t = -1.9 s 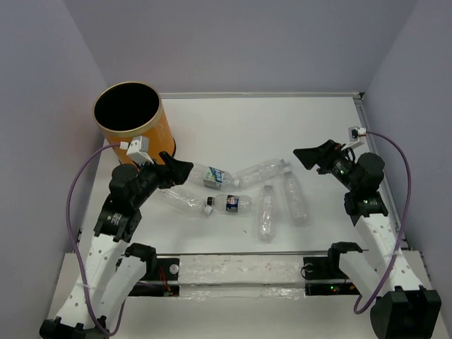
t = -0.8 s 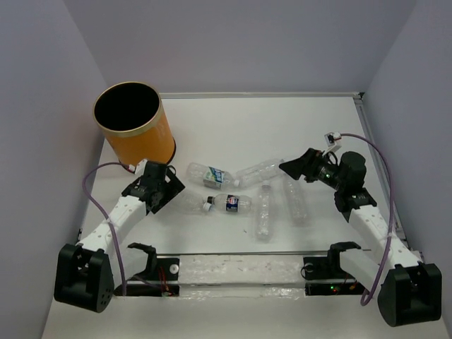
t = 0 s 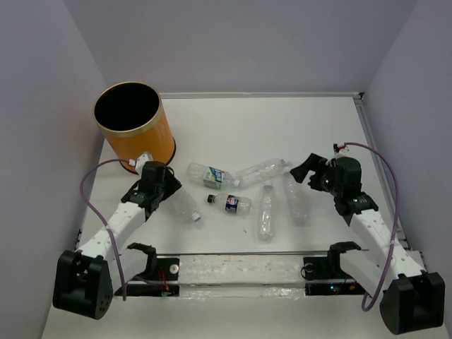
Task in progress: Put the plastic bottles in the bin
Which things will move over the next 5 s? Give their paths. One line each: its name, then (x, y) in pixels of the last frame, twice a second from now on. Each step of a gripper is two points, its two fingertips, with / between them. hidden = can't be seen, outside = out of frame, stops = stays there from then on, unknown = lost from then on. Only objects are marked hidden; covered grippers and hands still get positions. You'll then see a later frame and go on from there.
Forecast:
clear plastic bottle: (182, 201) (173, 146) (149, 97) (122, 92) hidden (124, 128) hidden hidden hidden hidden hidden
clear bottle with blue-topped cap: (295, 196) (295, 196) (289, 193) (287, 193) (287, 193) (286, 193) (289, 183) (248, 135) (181, 85) (147, 84) (149, 96)
robot's left gripper: (167, 190)/(178, 182) (162, 138)/(174, 133) (135, 87)/(148, 78) (84, 79)/(96, 66) (88, 88)/(110, 70) (161, 109)/(185, 105) (173, 151)/(195, 153) (152, 138)/(176, 138) (106, 165)/(124, 152) (129, 182)/(147, 170) (137, 182)/(155, 170)
robot's right gripper: (291, 170)/(309, 176) (286, 185)/(304, 192) (286, 184)/(296, 187) (293, 179)/(299, 181) (290, 171)/(300, 174) (278, 184)/(297, 189) (284, 184)/(294, 187) (243, 127)/(255, 127) (167, 73)/(178, 69) (141, 83)/(150, 79) (142, 93)/(159, 88)

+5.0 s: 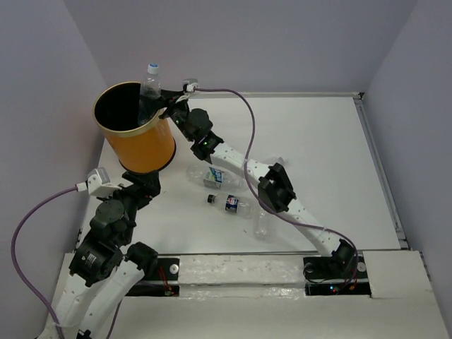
clear bottle with blue-topped cap: (149, 97) (149, 113) (149, 113) (149, 113) (149, 113) (149, 113) (149, 113) (149, 113) (149, 113) hidden (146, 125)
bottle with blue-green label: (213, 177) (213, 177) (213, 177) (215, 174) (215, 172) (214, 168) (202, 144) (139, 94) hidden (120, 117) (127, 126)
robot's left gripper: (138, 182)/(156, 170) (163, 183)/(180, 171) (189, 183)/(205, 171) (198, 172)/(215, 159) (198, 168)/(216, 157) (196, 163)/(211, 156) (194, 134)/(209, 126) (109, 88)/(125, 73) (74, 92)/(90, 77) (101, 86)/(126, 70) (211, 114)/(235, 120)
robot's right gripper: (141, 95)/(159, 90) (154, 98)/(175, 89) (236, 140)/(256, 136) (248, 177)/(267, 171) (251, 181)/(270, 175) (255, 180)/(275, 175) (259, 176)/(280, 173) (261, 176)/(282, 173) (261, 177)/(281, 174) (260, 177)/(281, 173) (275, 173)/(296, 173)

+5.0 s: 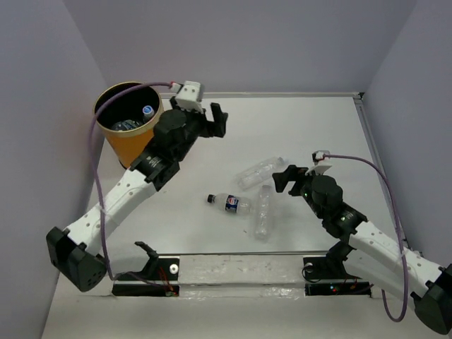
clear plastic bottle: (261, 172) (262, 174) (261, 174) (259, 172) (245, 139) (191, 94) (122, 83) (128, 103) (130, 109) stops
clear plastic bottle: (263, 210) (263, 210) (263, 210) (264, 210) (269, 207) (273, 203) (273, 201) (254, 178) (206, 134) (201, 141) (206, 156)
robot's left gripper: (204, 110)/(229, 115) (261, 147)/(280, 158) (268, 158)/(282, 170) (265, 159)/(275, 168) (259, 147)/(271, 155) (198, 73)/(215, 75) (105, 72)/(121, 64) (110, 98)/(133, 85) (121, 117)/(142, 107) (161, 139)/(178, 133) (179, 140)/(193, 133)
robot's right gripper: (274, 172)/(295, 173) (278, 191)/(298, 192) (271, 202)/(290, 203) (261, 202)/(280, 204) (260, 200)/(276, 202) (265, 192)/(277, 194) (265, 191)/(277, 192) (251, 176)/(263, 175) (194, 125)/(206, 121) (188, 137)/(199, 131) (192, 153)/(200, 145)

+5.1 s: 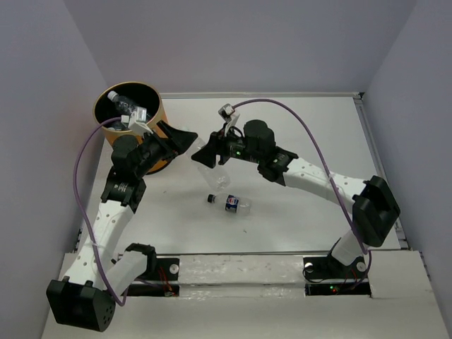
clear plastic bottle: (207, 160) (205, 157) (200, 147) (153, 105) (113, 101) (117, 108) (116, 112) stops
small Pepsi bottle with black cap: (230, 203) (230, 203) (230, 203) (230, 203) (230, 203) (230, 203) (230, 202) (227, 191) (231, 178) (234, 176) (194, 113)
robot's left gripper: (184, 139)/(196, 134) (189, 140)/(195, 137) (181, 124)/(187, 121) (122, 88)/(129, 82) (74, 89)/(82, 80) (83, 104)/(91, 97) (85, 111)/(106, 92) (149, 118)/(172, 109) (206, 163)/(226, 160) (222, 158)/(229, 156) (189, 107)/(198, 105)
robot's right gripper: (192, 156)/(201, 149) (197, 161)/(206, 153) (206, 165)/(218, 151) (219, 182)/(233, 167) (229, 200)/(243, 185) (230, 208)/(243, 192) (234, 212)/(243, 200) (233, 200)/(241, 190) (233, 189)/(243, 179) (235, 187)/(245, 178) (235, 185)/(251, 172)

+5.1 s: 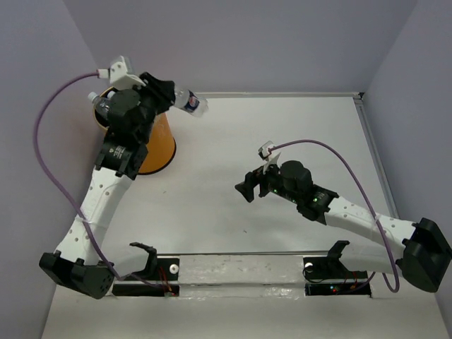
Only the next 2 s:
small Pepsi bottle with black cap: (186, 100) (140, 94) (144, 102) stops
robot's left gripper: (162, 85)/(171, 81) (114, 79)/(122, 73) (121, 102)/(143, 89) (98, 88)/(121, 70) (140, 123)/(163, 118)
robot's right gripper: (236, 184)/(252, 171) (238, 182)/(255, 169) (238, 181)/(255, 169) (237, 183)/(255, 171) (259, 170)/(281, 161)

